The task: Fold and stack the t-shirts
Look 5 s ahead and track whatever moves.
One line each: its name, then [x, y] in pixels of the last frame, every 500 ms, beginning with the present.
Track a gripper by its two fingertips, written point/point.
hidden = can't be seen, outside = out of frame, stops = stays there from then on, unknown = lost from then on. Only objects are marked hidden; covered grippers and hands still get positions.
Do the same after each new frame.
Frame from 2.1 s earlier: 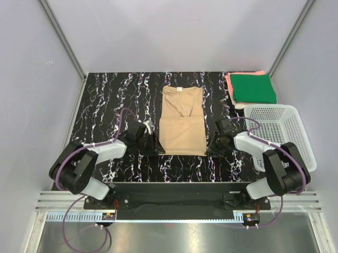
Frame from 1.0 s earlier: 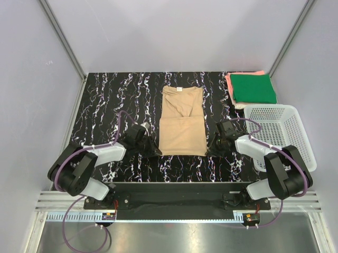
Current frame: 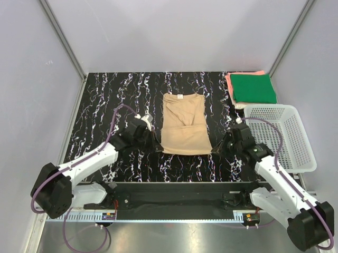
tan t-shirt: [185, 125] [185, 120] [184, 111] [184, 108] [184, 106] [184, 106] [184, 106] [184, 106] [186, 109] [189, 114] [189, 114]
robot's left gripper: [163, 149]/[163, 149] [164, 125]/[164, 125] [167, 95]/[167, 95] [171, 86]/[171, 86] [168, 81]/[170, 81] [161, 88]/[163, 87] [160, 113]/[164, 112] [159, 116]/[161, 115] [158, 124]/[158, 124] [166, 110]/[166, 110] [182, 95]/[182, 95]
robot's right gripper: [212, 151]/[212, 151] [212, 133]/[212, 133] [210, 107]/[210, 107] [211, 98]/[211, 98] [209, 91]/[210, 92] [205, 100]/[211, 103] [197, 120]/[205, 123] [199, 127]/[200, 127] [200, 131]/[200, 131] [208, 135]/[211, 136] [208, 109]/[209, 109]

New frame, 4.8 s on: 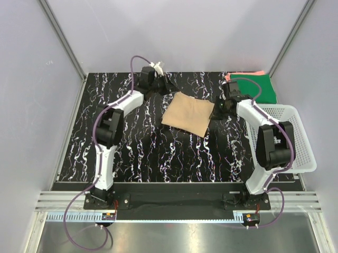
tan t-shirt: [189, 114] [189, 114] [190, 113] [190, 113] [190, 113] [190, 113] [190, 113] [190, 113] [190, 113] [190, 113] [198, 106]
robot's left gripper: [179, 90]/[179, 90] [184, 94]/[184, 94] [179, 95]/[179, 95] [176, 94]/[177, 93] [166, 83]/[167, 82] [168, 117]/[169, 117] [168, 117]/[169, 117] [165, 115]/[166, 114] [162, 113]/[163, 113] stops
robot's right gripper: [210, 118]/[210, 118] [210, 106]/[211, 107] [212, 105]/[213, 106] [210, 103]/[213, 106] [211, 96]/[221, 101] [212, 102]/[222, 106] [211, 100]/[220, 104] [208, 100]/[215, 103] [204, 101]/[211, 104] [206, 104]/[209, 105] [213, 94]/[213, 94]

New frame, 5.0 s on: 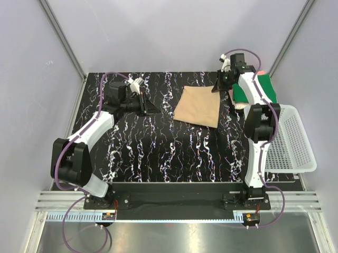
tan t-shirt: [199, 106] [221, 88] [230, 89] [241, 82] [246, 77] [249, 79] [249, 81] [253, 83] stops
robot's right gripper: [214, 92]/[214, 92] [226, 71]/[226, 71] [240, 72]/[240, 72] [252, 63]/[252, 63] [254, 60]/[254, 60] [257, 61]/[257, 61] [258, 63]/[258, 63] [264, 64]/[264, 64] [263, 65]/[263, 65] [265, 63]/[265, 63] [262, 65]/[263, 65]

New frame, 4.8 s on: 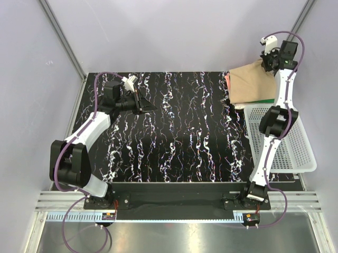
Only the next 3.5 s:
robot's left gripper: [156, 109]/[157, 108] [156, 109]/[157, 108] [156, 109]/[157, 108] [156, 109]/[157, 108] [156, 109]/[157, 108] [154, 105]/[155, 105] [144, 99]/[152, 100] [139, 95]/[146, 96]
robot's right gripper: [263, 64]/[263, 64] [263, 62]/[273, 59] [262, 71]/[265, 71] [263, 72]/[265, 72] [263, 74]/[269, 74] [254, 56]/[270, 64] [235, 101]/[247, 110] [236, 99]/[248, 108]

